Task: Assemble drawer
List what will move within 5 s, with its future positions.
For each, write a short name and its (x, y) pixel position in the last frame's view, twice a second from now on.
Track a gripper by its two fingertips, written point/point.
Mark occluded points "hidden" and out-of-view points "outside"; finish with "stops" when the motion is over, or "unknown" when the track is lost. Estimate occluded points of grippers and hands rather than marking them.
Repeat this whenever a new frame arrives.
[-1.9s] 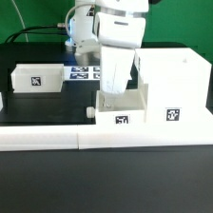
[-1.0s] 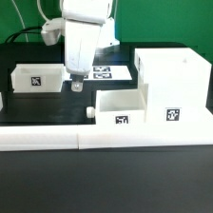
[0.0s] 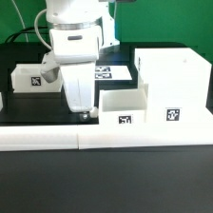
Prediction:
white drawer with knob: (123, 108) (126, 107) (128, 107) (130, 107) (137, 107) (144, 107) (149, 107) (149, 107) (157, 107) (162, 107) (162, 107)
robot gripper: (85, 121)/(87, 109) (88, 121)/(89, 109) (89, 120)/(90, 108) (92, 118)/(92, 106) (103, 118)/(102, 107) (114, 119)/(112, 107) (109, 119)/(108, 108) (104, 119)/(103, 107) (115, 116)/(113, 105) (120, 116)/(118, 105) (108, 109)/(108, 98)

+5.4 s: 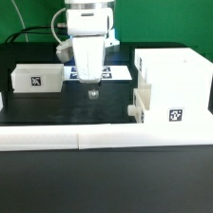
white drawer with knob: (38, 78) (38, 78) (38, 78) (38, 78) (38, 78) (38, 78) (38, 78) (38, 78) (38, 78) (45, 78) (48, 78)
robot gripper: (94, 99)/(98, 87) (80, 95)/(93, 84) (66, 86)/(89, 80) (62, 77)/(92, 73) (59, 71)/(95, 68) (57, 71)/(92, 69) (48, 69)/(84, 66) (46, 72)/(79, 71) (48, 77)/(79, 77) (61, 76)/(74, 76) (67, 76)/(73, 76)

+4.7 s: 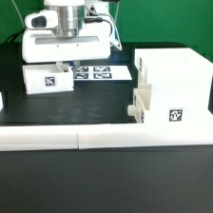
white drawer with knob: (48, 78) (48, 78) (55, 75) (63, 73) (67, 78) (75, 78) (81, 78) (85, 80) (88, 83) (89, 85) (91, 87)
robot gripper: (67, 76)/(73, 76) (67, 76)/(73, 76) (74, 73)/(79, 72) (80, 69)/(85, 68) (78, 73)/(83, 72) (79, 74)/(82, 72) (79, 74)/(80, 72) (80, 76)/(80, 74) (82, 79)/(83, 76) (83, 81)/(84, 79) (85, 83)/(86, 81)

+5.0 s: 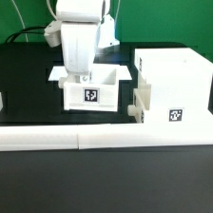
white drawer with knob: (91, 87) (95, 89) (98, 88) (100, 86) (102, 86) (105, 87) (107, 88) (108, 88) (111, 88) (113, 88) (116, 88)
robot gripper: (85, 83)/(86, 81) (88, 85)/(89, 82) (92, 84)/(92, 82) (93, 82)/(93, 79) (94, 81)/(94, 79) (94, 82)/(94, 80) (94, 83)/(94, 81) (95, 84)/(95, 82) (98, 84)/(98, 81) (100, 84)/(100, 81) (102, 84)/(102, 82)

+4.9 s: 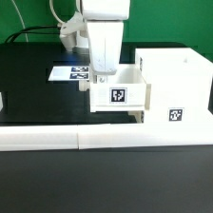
robot gripper: (103, 84)/(102, 81) (101, 85)/(101, 83) (101, 86)/(101, 84) (101, 86)/(101, 84) (101, 86)/(101, 83) (101, 86)/(101, 84) (103, 85)/(103, 82) (103, 85)/(103, 83) (104, 85)/(104, 83) (106, 85)/(106, 83) (107, 85)/(107, 83)

